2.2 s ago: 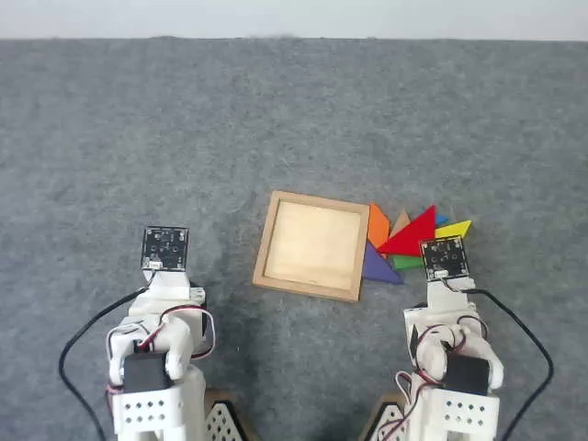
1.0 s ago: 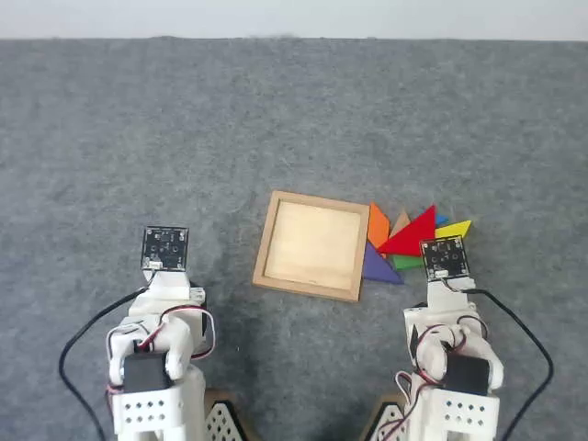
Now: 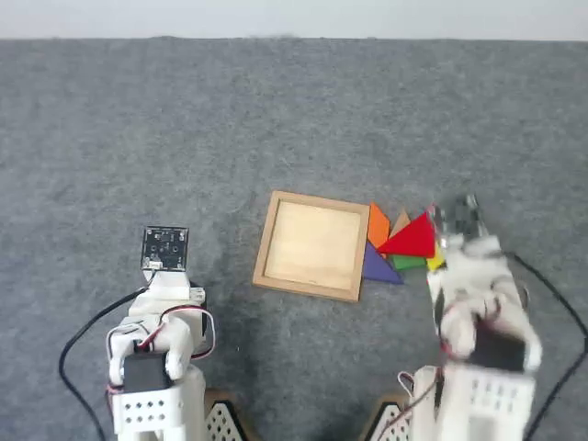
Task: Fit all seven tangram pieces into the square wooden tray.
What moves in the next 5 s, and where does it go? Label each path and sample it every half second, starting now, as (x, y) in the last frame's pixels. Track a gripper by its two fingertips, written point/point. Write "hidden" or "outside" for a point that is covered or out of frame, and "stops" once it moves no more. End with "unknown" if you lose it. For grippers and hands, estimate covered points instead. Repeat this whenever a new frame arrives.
large red triangle: (414, 238) (414, 238) (414, 238) (415, 238) (416, 238) (415, 241) (417, 242) (412, 243) (407, 245) (404, 238) (398, 229)
purple triangle: (378, 267) (378, 267) (378, 267) (378, 267) (378, 267) (378, 267) (377, 269) (376, 275) (375, 282) stops
right gripper: (443, 259)/(454, 257) (420, 237)/(439, 239) (407, 225)/(433, 231) (410, 227)/(440, 235) (410, 224)/(439, 231) (407, 221)/(435, 224) (416, 232)/(444, 235) (407, 235)/(434, 237) (399, 238)/(424, 239) (399, 231)/(418, 232) (391, 227)/(413, 224)

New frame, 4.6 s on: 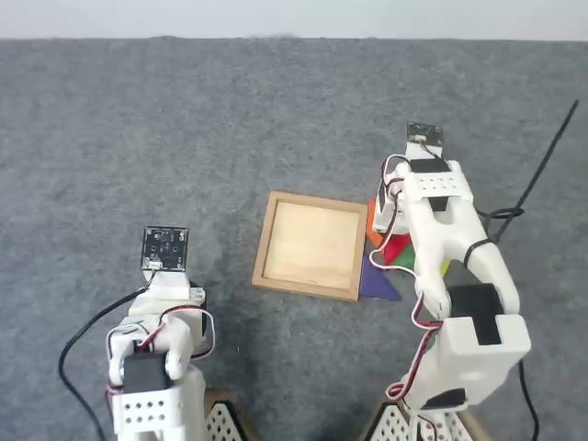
square wooden tray: (311, 246) (309, 246) (308, 245) (303, 246) (300, 246) stops
large red triangle: (403, 236) (397, 228) (391, 220) (386, 216) (384, 213) (384, 213) (381, 209) (384, 204) (385, 206) (351, 223) (318, 237)
orange parallelogram: (376, 225) (372, 224) (371, 224) (366, 225) (362, 226) (362, 226) (363, 227) (367, 231) (364, 243) hidden hidden
right gripper: (399, 229)/(417, 230) (389, 226)/(412, 222) (379, 225)/(404, 216) (373, 224)/(398, 214) (373, 213)/(398, 206) (363, 206)/(388, 198) (359, 213)/(389, 204) (370, 209)/(392, 204) (379, 208)/(388, 206) (346, 224)/(355, 221) (314, 238)/(323, 234)

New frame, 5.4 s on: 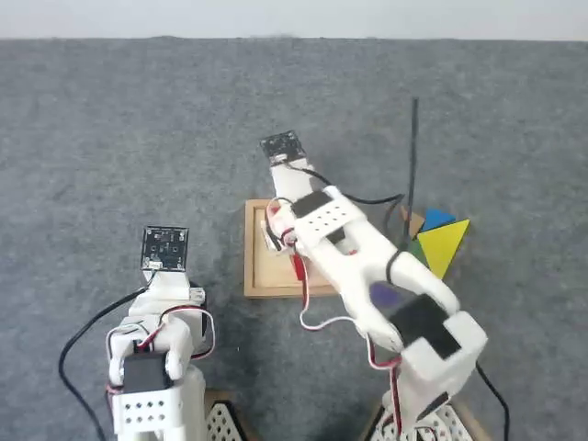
square wooden tray: (297, 247) (297, 247) (290, 252) (283, 258) (269, 269) (293, 262) (322, 253) (328, 252) (327, 252) (323, 251) (319, 251)
large red triangle: (293, 243) (280, 248) (276, 253) (272, 257) (260, 269) (283, 261) (315, 252) (322, 250) (311, 247) (300, 243) (294, 241)
orange parallelogram: (363, 243) (363, 243) hidden hidden (363, 243) (370, 252) (393, 257) (398, 258) hidden hidden hidden
purple triangle: (370, 292) (370, 292) (370, 292) (370, 292) (370, 292) (371, 297) (387, 306) (391, 309) hidden hidden hidden
right gripper: (288, 243)/(298, 239) (272, 247)/(284, 244) (282, 245)/(293, 242) (292, 243)/(303, 240) (287, 248)/(297, 244) (333, 238)/(343, 236) (365, 216)/(375, 215) (355, 234)/(364, 230) (332, 248)/(340, 243) (318, 248)/(327, 243) (363, 233)/(375, 231)

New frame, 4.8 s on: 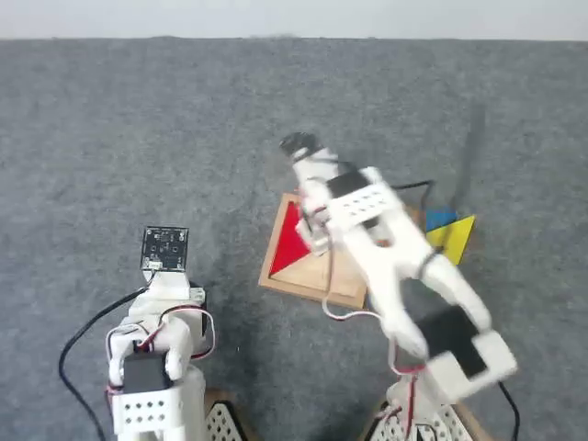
large yellow triangle: (449, 244) (449, 244) (451, 244) (445, 235) (443, 222) (374, 218) (328, 220) (330, 224) (336, 224) (335, 223) (340, 234)
small brown triangle: (414, 220) hidden (411, 218) (405, 217) (402, 217) hidden hidden hidden hidden hidden (402, 217)
small blue triangle: (440, 219) hidden hidden hidden (424, 220) (425, 216) stops
right gripper: (320, 239)/(329, 234) (427, 225)/(444, 225) (430, 235)/(453, 238) (433, 234)/(448, 237) (437, 220)/(447, 223) (371, 219)/(379, 217) (327, 225)/(334, 218) (332, 226)/(336, 218) (339, 225)/(344, 216) (331, 227)/(337, 215) (331, 229)/(338, 217)

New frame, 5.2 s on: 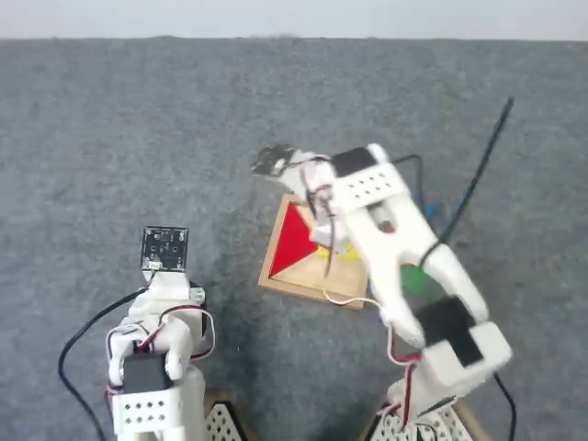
square wooden tray: (319, 251) (319, 251) (319, 250) (319, 249) (334, 250) (347, 249) stops
large red triangle: (294, 241) (294, 241) (294, 241) (293, 242) (306, 245) (318, 246) stops
large yellow triangle: (342, 238) (341, 239) (335, 230) (329, 220) (337, 221) (345, 220) stops
orange parallelogram: (401, 255) hidden hidden hidden (403, 256) (412, 252) (412, 252) (412, 248) (415, 241) (421, 231) (422, 231)
purple triangle: (391, 309) (391, 309) (391, 309) (391, 309) (398, 309) (411, 315) stops
right gripper: (332, 230)/(338, 218) (349, 262)/(358, 254) (345, 251)/(354, 243) (342, 240)/(350, 233) (364, 243)/(372, 237) (384, 230)/(393, 224) (409, 238)/(422, 234) (415, 233)/(433, 234) (420, 225)/(442, 229) (424, 212)/(448, 218) (416, 220)/(442, 225)

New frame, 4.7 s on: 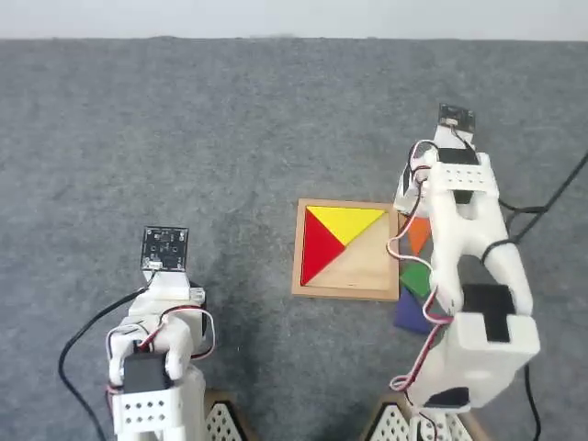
orange parallelogram: (419, 230) (424, 232) (424, 232) (390, 239) (361, 247) (350, 258) (338, 270) (331, 277) stops
right gripper: (417, 211)/(444, 216) (415, 226)/(440, 231) (418, 224)/(437, 228) (385, 240)/(401, 236) (357, 255)/(369, 243) (349, 266)/(358, 252) (342, 276)/(347, 260) (338, 282)/(342, 266) (339, 279)/(346, 267) (352, 267)/(361, 259) (372, 251)/(383, 244)

